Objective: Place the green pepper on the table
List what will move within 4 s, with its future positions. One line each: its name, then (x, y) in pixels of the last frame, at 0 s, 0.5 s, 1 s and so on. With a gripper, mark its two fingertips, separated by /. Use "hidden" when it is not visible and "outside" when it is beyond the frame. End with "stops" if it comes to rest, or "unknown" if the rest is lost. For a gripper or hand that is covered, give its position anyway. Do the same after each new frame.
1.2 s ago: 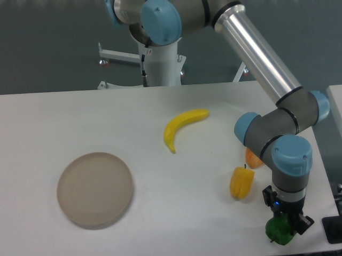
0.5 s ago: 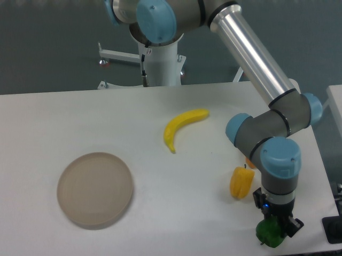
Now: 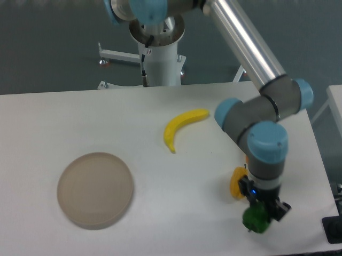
green bell pepper: (257, 217) (218, 199) (189, 193) (180, 196) (177, 198) stops
gripper: (270, 220)/(259, 211) (224, 193)/(211, 188) (196, 192)/(185, 188) (188, 196)/(177, 191) (185, 197)/(173, 193) (187, 198)/(171, 192) (194, 198)/(167, 188) (197, 196)/(169, 186) (219, 190)/(190, 181)

